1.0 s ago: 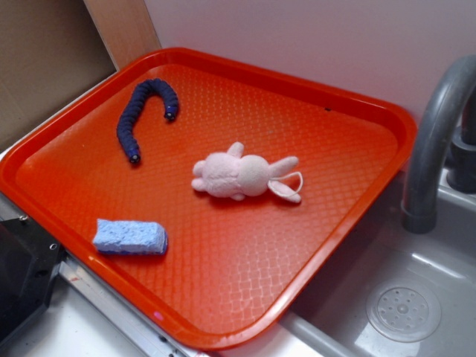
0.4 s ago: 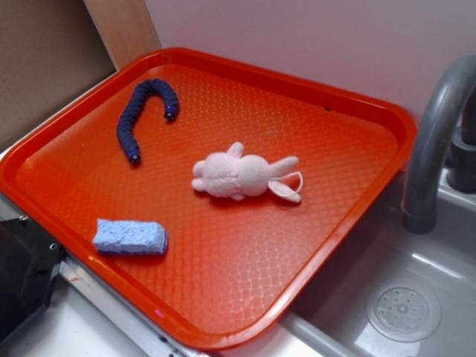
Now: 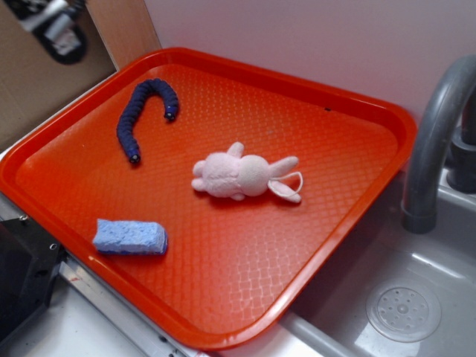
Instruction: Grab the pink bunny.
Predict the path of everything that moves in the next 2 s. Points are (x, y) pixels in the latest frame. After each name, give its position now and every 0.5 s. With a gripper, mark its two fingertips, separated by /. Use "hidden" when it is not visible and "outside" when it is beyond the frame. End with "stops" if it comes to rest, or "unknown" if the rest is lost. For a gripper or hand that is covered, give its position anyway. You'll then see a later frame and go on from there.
robot's right gripper: (58, 14)/(84, 35) (181, 44)/(202, 84) (227, 93)/(242, 137) (239, 130)/(248, 174) (244, 154)/(251, 198)

